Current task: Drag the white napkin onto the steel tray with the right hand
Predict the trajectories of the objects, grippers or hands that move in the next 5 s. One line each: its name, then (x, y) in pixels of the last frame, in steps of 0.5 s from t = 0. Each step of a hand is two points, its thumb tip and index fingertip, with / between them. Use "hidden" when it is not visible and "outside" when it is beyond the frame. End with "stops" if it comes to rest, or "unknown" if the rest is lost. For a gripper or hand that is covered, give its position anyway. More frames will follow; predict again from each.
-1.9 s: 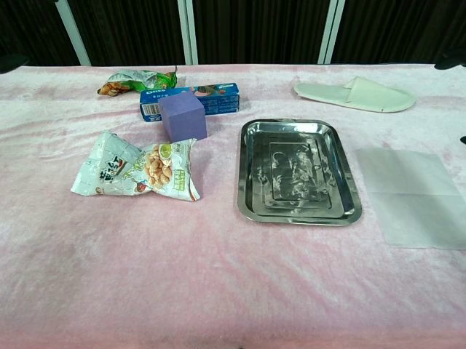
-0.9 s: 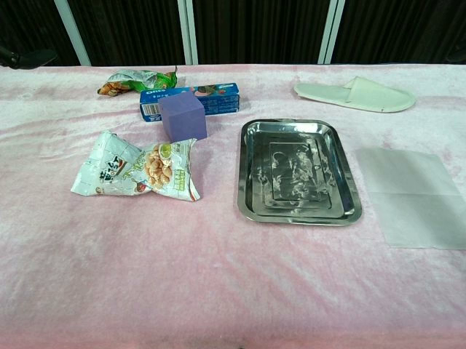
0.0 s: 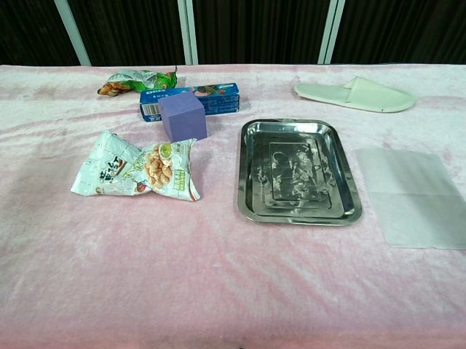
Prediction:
white napkin: (417, 198) (417, 198) (417, 198) (417, 198) (417, 198) (417, 196) (416, 191) (405, 174) (349, 161) (320, 168) (317, 165)
right robot hand: outside outside outside (465, 236)/(456, 188) (465, 246)/(455, 209) (463, 240)/(462, 228) (453, 236)/(460, 233) (444, 205)/(451, 200) (398, 187)/(403, 181) (360, 194)/(365, 189) (348, 198)/(352, 193)

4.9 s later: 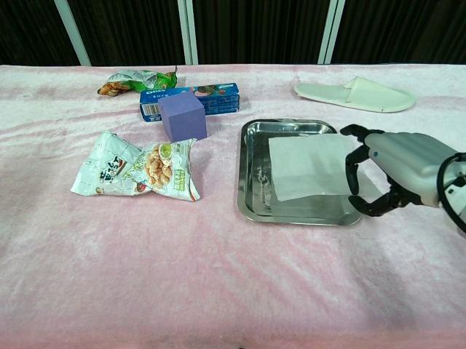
white napkin: (319, 166) (312, 163) (308, 163) (305, 164) (303, 167) (303, 168) (301, 166) stops
right robot hand: (350, 198)/(355, 193) (339, 197)/(344, 192) (333, 199)/(338, 194) (329, 202)/(333, 197) (326, 206)/(330, 202) (325, 209)/(329, 204) (324, 202)/(323, 199) (323, 202)/(316, 195) (320, 205)/(311, 196) (319, 207)/(313, 203) (324, 210)/(308, 182)

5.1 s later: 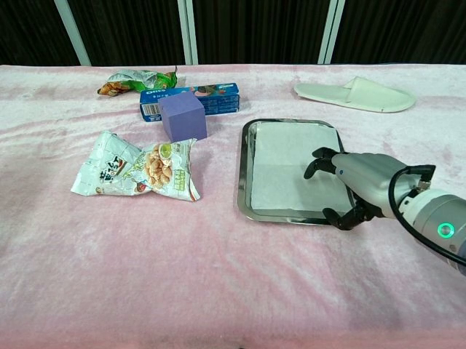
right robot hand: (325, 211)/(306, 177) (332, 186)/(312, 149) (310, 178)/(289, 142) (299, 174)/(277, 140) (299, 179)/(279, 147) (304, 185)/(285, 156) (308, 185)/(285, 158) (308, 188)/(284, 163) (301, 186)/(276, 163) stops

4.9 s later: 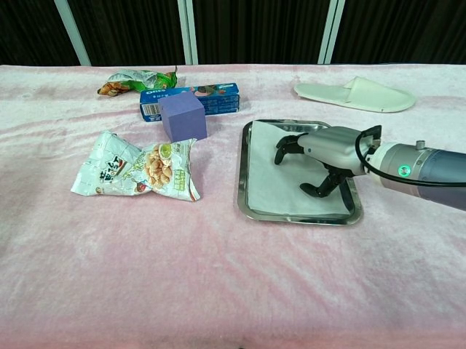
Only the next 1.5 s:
right robot hand: (301, 186)/(277, 164) (309, 176)/(284, 148) (376, 135)/(350, 92) outside

